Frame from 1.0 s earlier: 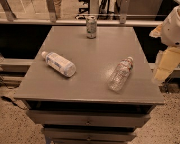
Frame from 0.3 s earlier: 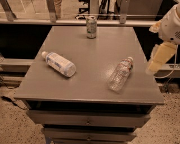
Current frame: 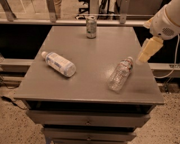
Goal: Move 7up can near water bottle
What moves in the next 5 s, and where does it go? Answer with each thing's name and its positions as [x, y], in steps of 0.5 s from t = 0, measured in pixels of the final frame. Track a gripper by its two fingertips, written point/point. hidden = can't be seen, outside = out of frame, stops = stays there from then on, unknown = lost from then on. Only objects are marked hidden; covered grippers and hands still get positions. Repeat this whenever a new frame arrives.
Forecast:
7up can: [91, 27] [91, 27] [91, 27] [91, 27] [91, 27] [91, 27] [91, 27] [92, 26] [93, 25] [97, 25] [105, 28]
robot gripper: [139, 62]/[144, 25] [126, 52]/[135, 20] [120, 46]/[130, 17] [110, 41]/[122, 18] [101, 36]/[115, 19] [92, 32]/[108, 20] [88, 30]/[102, 20] [89, 28]/[99, 20] [89, 25]/[96, 21] [93, 25]/[100, 21] [102, 28]/[107, 22]

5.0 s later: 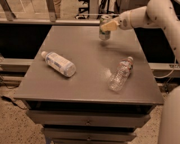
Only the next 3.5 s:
7up can: [105, 28] [112, 35] [116, 41] [119, 47] [120, 49] stops
robot gripper: [102, 28]/[107, 22] [108, 35]/[114, 29] [112, 42]/[118, 35] [115, 49]/[121, 41] [116, 52]/[122, 44] [117, 58]/[132, 38] [121, 58]/[136, 38] [140, 57]/[162, 39]

